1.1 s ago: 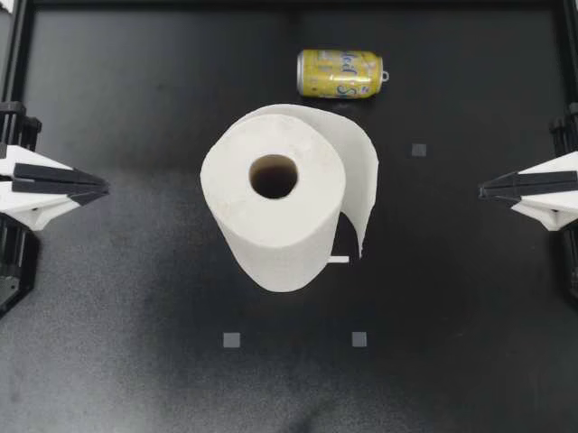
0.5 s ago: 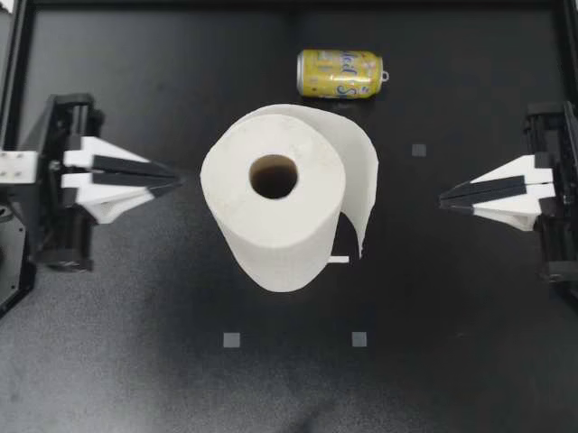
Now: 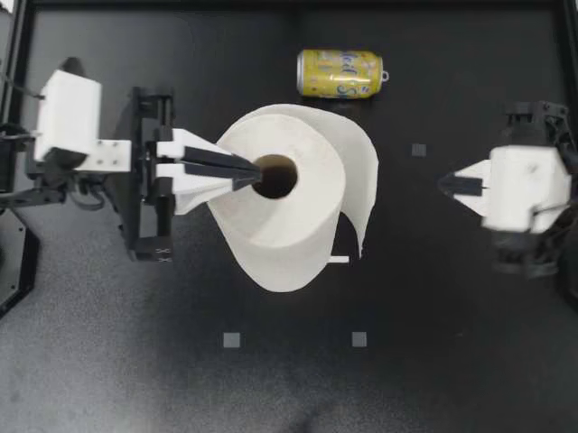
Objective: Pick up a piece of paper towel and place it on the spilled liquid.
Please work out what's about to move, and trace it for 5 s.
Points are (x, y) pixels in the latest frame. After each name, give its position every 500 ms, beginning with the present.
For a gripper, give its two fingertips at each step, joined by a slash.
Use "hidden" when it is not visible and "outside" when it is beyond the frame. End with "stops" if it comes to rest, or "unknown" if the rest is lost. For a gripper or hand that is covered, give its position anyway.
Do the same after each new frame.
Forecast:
white paper towel sheet: (350, 162) (350, 162) (350, 162) (350, 162) (356, 162) (371, 177) (391, 201) (416, 218) (428, 190) (430, 153) (434, 128)
robot's left gripper: (243, 166)/(244, 171) (247, 163)/(247, 168) (249, 163)/(249, 169) (249, 164)/(249, 169) (248, 164)/(248, 169) (244, 168)/(245, 173) (242, 167)/(243, 172) (242, 166)/(242, 171) (241, 159)/(242, 164) (231, 136)/(232, 141) (197, 126)/(197, 132)
robot's right gripper: (451, 191)/(451, 188) (437, 210)/(438, 208) (375, 269)/(418, 214) (351, 250)/(407, 203) (350, 192)/(410, 155) (359, 186)/(359, 186) (403, 209)/(403, 209) (475, 213)/(475, 213) (460, 171)/(460, 171) (469, 123)/(469, 123) (466, 104)/(466, 104)

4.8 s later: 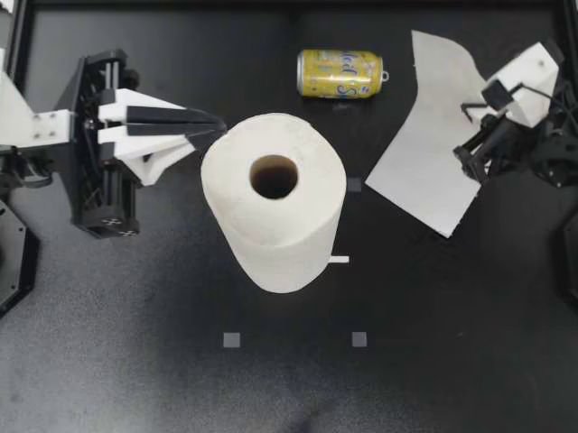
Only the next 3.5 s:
white paper towel sheet: (436, 135) (430, 118) (423, 100) (416, 83) stops
robot's left gripper: (206, 127)/(207, 133) (197, 130)/(198, 135) (198, 135)/(198, 140) (196, 136)/(196, 141) (195, 136)/(196, 142) (188, 138)/(188, 144) (185, 140)/(186, 145) (188, 152)/(188, 157)
robot's right gripper: (470, 108)/(470, 108) (450, 94)/(450, 94) (433, 68)/(433, 68) (419, 64)/(425, 59) (420, 59)/(460, 24) (427, 55)/(470, 18) (465, 105)/(509, 60) (496, 131)/(520, 105)

